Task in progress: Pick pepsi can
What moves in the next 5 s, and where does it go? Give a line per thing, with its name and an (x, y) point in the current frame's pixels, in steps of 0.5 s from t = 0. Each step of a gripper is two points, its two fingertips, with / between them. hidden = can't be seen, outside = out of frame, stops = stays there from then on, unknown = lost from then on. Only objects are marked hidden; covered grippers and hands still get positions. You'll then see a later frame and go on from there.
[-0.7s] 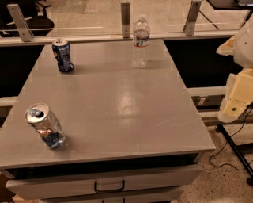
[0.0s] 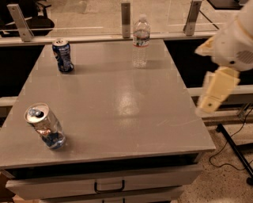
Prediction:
robot gripper: (202, 114)/(196, 51) (173, 105)/(169, 46) (144, 97)/(142, 41) (118, 91)/(120, 39) (95, 84)/(103, 38) (77, 75)/(91, 34) (64, 71)/(83, 36) (55, 67)/(75, 41) (51, 61)/(66, 43) (55, 56)/(60, 47) (57, 54)/(62, 45)

